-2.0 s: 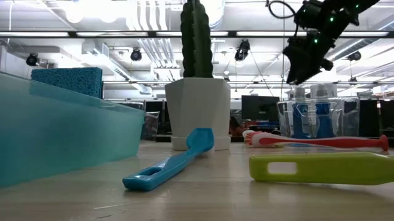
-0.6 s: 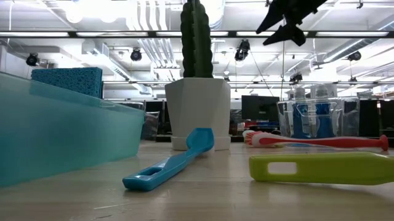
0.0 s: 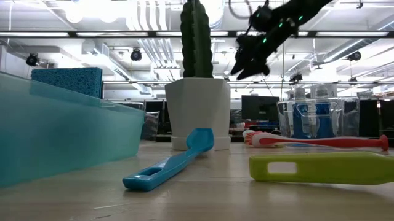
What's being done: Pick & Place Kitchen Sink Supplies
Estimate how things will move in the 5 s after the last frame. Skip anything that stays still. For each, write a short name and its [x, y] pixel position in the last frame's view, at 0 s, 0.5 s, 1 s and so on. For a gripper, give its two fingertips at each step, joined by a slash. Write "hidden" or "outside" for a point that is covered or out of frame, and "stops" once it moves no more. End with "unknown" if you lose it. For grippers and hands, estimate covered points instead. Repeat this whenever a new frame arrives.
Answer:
blue dish soap bottle: hidden hidden hidden hidden hidden hidden hidden [243, 51] [267, 52] [301, 72] [324, 103]
robot's right gripper: [230, 74]/[235, 80] [212, 89]/[216, 93] [208, 87]/[211, 90] [206, 97]/[209, 100] [205, 96]/[207, 98] [205, 83]/[207, 85] [212, 64]/[214, 67] [232, 36]/[234, 39] [263, 24]/[265, 27] [293, 43]/[297, 46] [313, 70]/[317, 72]

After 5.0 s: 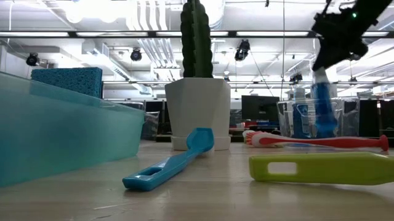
robot's right gripper: [313, 70]/[317, 72] [321, 83]/[326, 84] [319, 89]/[326, 90] [308, 71]/[317, 74] [280, 22]/[288, 33] [250, 29]/[259, 38] [226, 48]/[233, 57] [215, 72]/[218, 77] [202, 82]/[202, 87] [193, 78]/[194, 83] [189, 77]/[189, 81]

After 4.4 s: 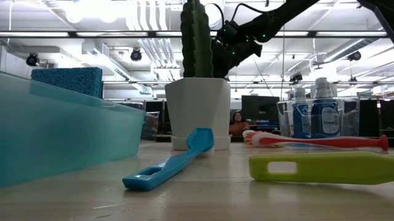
blue dish soap bottle: hidden hidden hidden hidden hidden hidden [231, 75] [269, 72] [288, 87] [295, 104] [299, 114]
robot's right gripper: [195, 79]/[195, 83] [189, 76]/[189, 81] [189, 81]/[190, 85] [184, 89]/[186, 93] [183, 94]/[184, 98] [191, 77]/[193, 79] [222, 47]/[225, 50] [263, 43]/[269, 46] [287, 64]/[293, 67] [292, 87]/[299, 88] [284, 95]/[292, 95]

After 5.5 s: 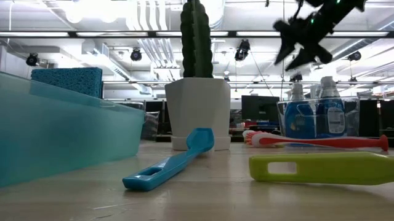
robot's right gripper: [274, 66]/[284, 71] [265, 2]/[266, 20] outside outside outside outside outside outside outside outside outside

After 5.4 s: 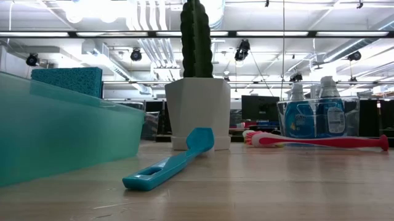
green dish brush: hidden hidden hidden hidden hidden hidden [88, 7] [102, 37] hidden hidden hidden
robot's left gripper: outside outside outside outside outside outside outside [112, 25]/[113, 24] [117, 66]/[118, 66] [120, 103]/[122, 102] [117, 119]/[119, 119]

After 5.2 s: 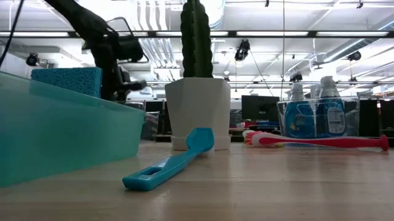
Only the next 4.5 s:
blue dish brush: [172, 161] [172, 161] [172, 161] [172, 161] [172, 161] [172, 161] [172, 161] [167, 163] [163, 165] [160, 165]
robot's left gripper: [119, 114]/[120, 114] [131, 64]/[132, 63] [128, 7]/[129, 6] outside outside outside outside outside outside outside
robot's right gripper: outside outside outside outside outside/[222, 1] [191, 76]/[212, 93] [166, 130]/[187, 141] [168, 148]/[188, 152] [175, 122]/[192, 125] [177, 155]/[194, 158]

